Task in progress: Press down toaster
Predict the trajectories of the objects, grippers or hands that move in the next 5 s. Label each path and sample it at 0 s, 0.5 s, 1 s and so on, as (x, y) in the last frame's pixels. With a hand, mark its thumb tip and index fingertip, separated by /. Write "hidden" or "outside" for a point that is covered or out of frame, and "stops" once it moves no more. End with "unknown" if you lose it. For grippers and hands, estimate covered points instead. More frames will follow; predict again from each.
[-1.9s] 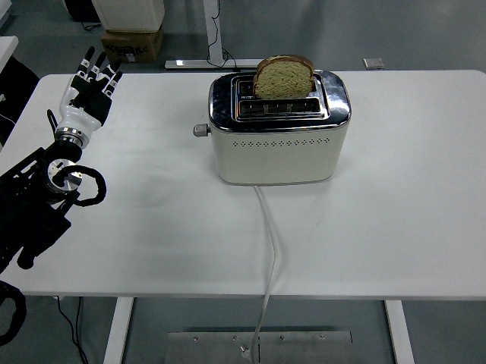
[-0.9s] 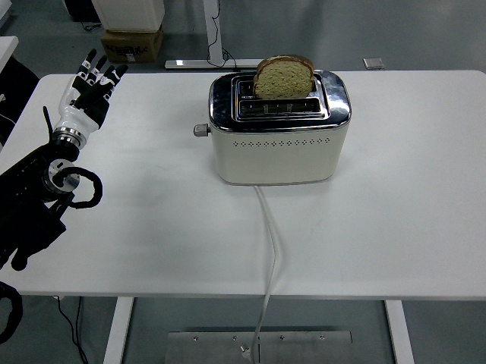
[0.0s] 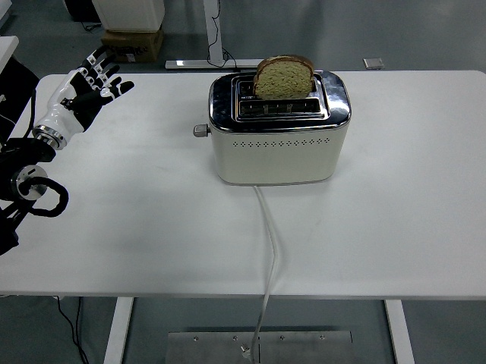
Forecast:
black and white robot hand: (134, 84)/(107, 47) (117, 132)/(104, 75) (123, 166)/(132, 103) (130, 172)/(148, 108) (138, 177)/(162, 113) (145, 178)/(170, 113) (153, 182)/(180, 117) (153, 184)/(179, 119) (167, 185)/(192, 122) stops

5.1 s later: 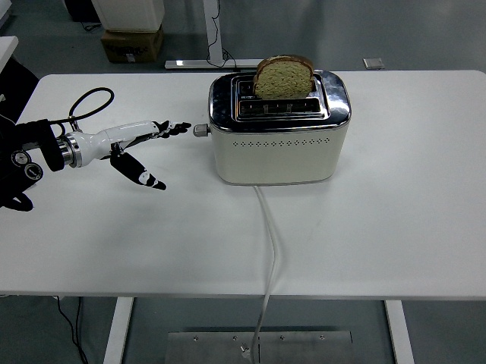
toaster lever: (201, 130) (201, 131) (201, 133) (202, 137) (203, 140) (203, 144) (203, 143) (202, 134) stops
slice of bread: (283, 82) (284, 83) (284, 86) (284, 90) (284, 96) (284, 99) (284, 98) (283, 84) stops
black and white robot hand: (166, 188)/(191, 124) (170, 190)/(195, 127) (172, 193)/(197, 130) (175, 193)/(197, 130) (178, 199)/(201, 137) (177, 203)/(200, 141) (177, 205)/(200, 144) (175, 208)/(196, 148) (170, 196)/(183, 138) (160, 170)/(160, 115) (155, 132)/(142, 82)

